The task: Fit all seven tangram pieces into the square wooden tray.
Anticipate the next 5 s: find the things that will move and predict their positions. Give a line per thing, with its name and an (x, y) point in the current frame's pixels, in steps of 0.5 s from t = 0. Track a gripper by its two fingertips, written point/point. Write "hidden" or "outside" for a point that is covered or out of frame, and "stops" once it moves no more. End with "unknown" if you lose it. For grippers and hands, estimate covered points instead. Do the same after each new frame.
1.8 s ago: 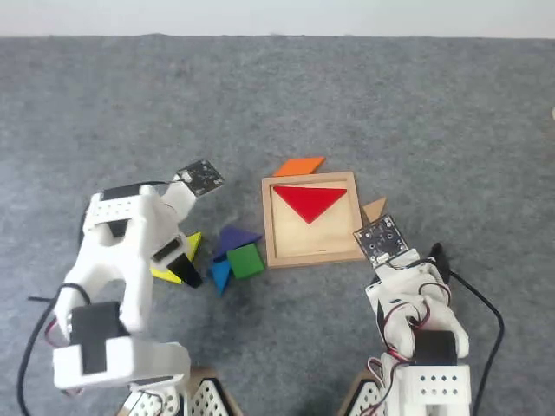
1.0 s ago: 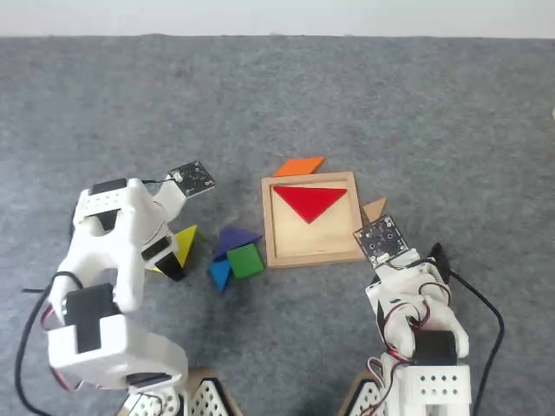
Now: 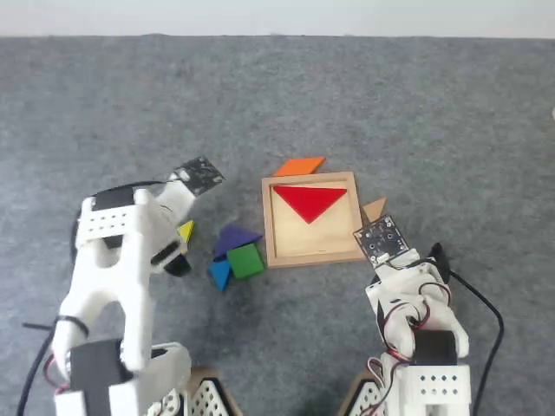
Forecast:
large yellow triangle: (172, 250) (176, 251) (180, 253) (184, 255) (187, 293) (186, 298) (192, 287) (199, 274) (206, 261) stops
small blue triangle: (220, 275) (220, 275) (220, 275) (220, 275) (230, 284) (232, 286) (232, 288) (232, 292) (232, 295) stops
left gripper: (184, 273)/(159, 251) (185, 267)/(162, 247) (186, 261)/(166, 243) (186, 255)/(169, 239) (189, 296)/(172, 279) (181, 322)/(162, 300) (176, 306)/(157, 284) (172, 280)/(155, 260) (168, 254)/(152, 236) (165, 252)/(145, 238) (161, 251)/(139, 240)

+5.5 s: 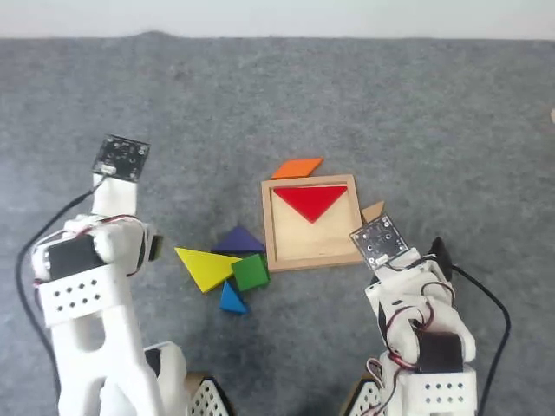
large yellow triangle: (206, 267) (206, 267) (206, 267) (206, 267) hidden hidden hidden (185, 238) (185, 224) hidden hidden
small blue triangle: (232, 300) (232, 300) (232, 300) (232, 300) hidden hidden (229, 313) (228, 335) stops
left gripper: (158, 250)/(133, 243) (160, 204)/(137, 208) (127, 195)/(105, 207) (93, 204)/(73, 215) (71, 208)/(53, 221) (70, 210)/(52, 223) (69, 211)/(52, 224) (69, 211)/(52, 224) (67, 213)/(50, 226) (57, 218)/(42, 232) (57, 218)/(42, 232)
right gripper: (439, 237)/(415, 251) (434, 221)/(411, 241) (309, 222)/(289, 243) (249, 247)/(235, 269) (220, 263)/(212, 290) (220, 259)/(212, 286) (219, 249)/(210, 276) (227, 229)/(216, 252) (236, 220)/(221, 243) (212, 226)/(202, 253) (203, 222)/(195, 250)

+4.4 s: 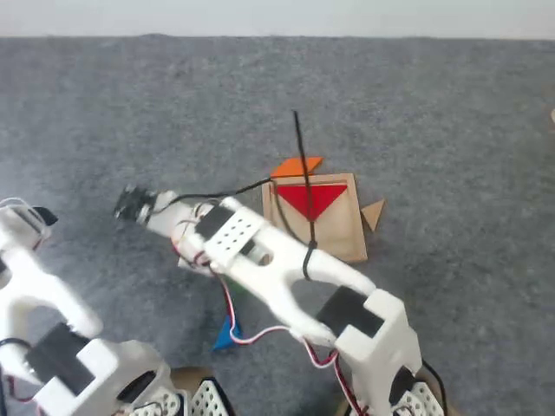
large yellow triangle: hidden hidden hidden hidden (183, 214) (182, 215) (201, 185) (252, 163) (282, 183) (288, 218) (292, 224)
left gripper: (57, 218)/(42, 232) (57, 218)/(42, 232) (57, 218)/(42, 232) (57, 218)/(42, 232) (57, 218)/(42, 232) (57, 218)/(42, 232) (57, 218)/(42, 232) (75, 217)/(61, 230) (90, 216)/(77, 227) (95, 215)/(82, 226) (96, 215)/(83, 226)
right gripper: (214, 227)/(203, 253) (205, 223)/(196, 251) (195, 218)/(189, 248) (186, 216)/(183, 247) (188, 207)/(184, 232) (191, 206)/(186, 229) (215, 181)/(204, 200) (266, 159)/(247, 171) (294, 176)/(272, 184) (300, 208)/(279, 215) (306, 212)/(281, 220)

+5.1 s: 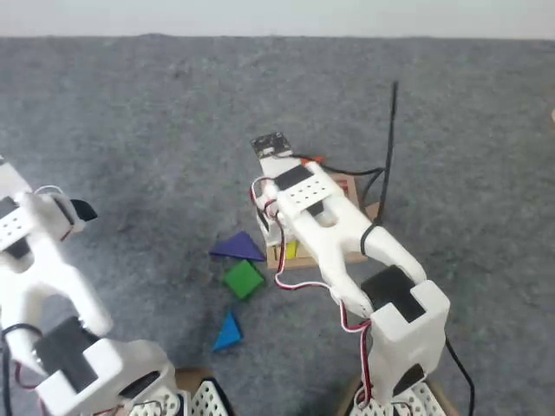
large yellow triangle: (293, 224) (287, 223) (287, 223) (287, 223) (287, 223) (286, 219) (282, 206) (281, 211) stops
left gripper: (96, 215)/(83, 226) (98, 217)/(84, 227) (98, 217)/(85, 228) (112, 222)/(97, 231) (163, 231)/(145, 237) (176, 231)/(156, 237) stops
right gripper: (307, 211)/(282, 220) (306, 204)/(279, 212) (300, 202)/(274, 214) (277, 223)/(256, 240) (312, 178)/(288, 192) (310, 155)/(292, 176) (311, 151)/(295, 172) (300, 156)/(287, 179) (298, 153)/(284, 177) (310, 148)/(295, 170) (310, 149)/(295, 170)

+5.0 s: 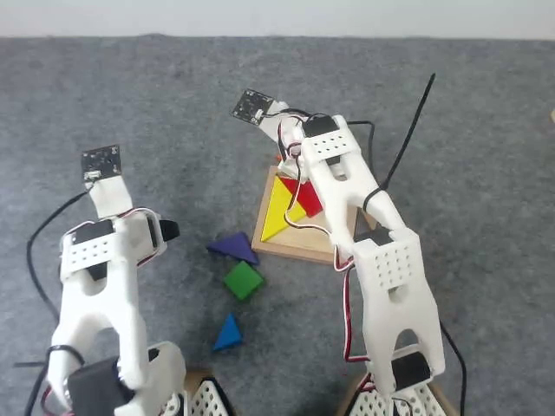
orange parallelogram: (302, 159) (302, 159) (307, 158) (310, 156) (311, 155) (306, 152) (293, 146) (289, 147) hidden (313, 156) (315, 156)
right gripper: (310, 149)/(295, 170) (315, 150)/(299, 171) (320, 148)/(304, 170) (323, 152)/(302, 161) (324, 159)/(298, 148) (315, 161)/(290, 144) (317, 159)/(292, 143) (303, 155)/(277, 141) (298, 154)/(270, 144) (319, 159)/(292, 151) (330, 159)/(302, 156)

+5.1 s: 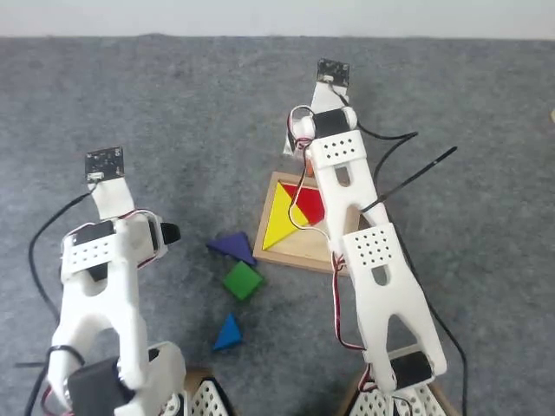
orange parallelogram: (316, 156) (317, 157) (325, 158) (343, 149) (352, 169) (343, 210) (335, 228) stops
right gripper: (330, 159)/(303, 157) (331, 153)/(306, 160) (336, 153)/(315, 161) (353, 146)/(332, 149) (363, 165)/(342, 163) (356, 205)/(335, 201) (352, 224)/(327, 217) (376, 220)/(347, 216) (394, 218)/(364, 217) (393, 216)/(364, 214) (392, 211)/(363, 209)

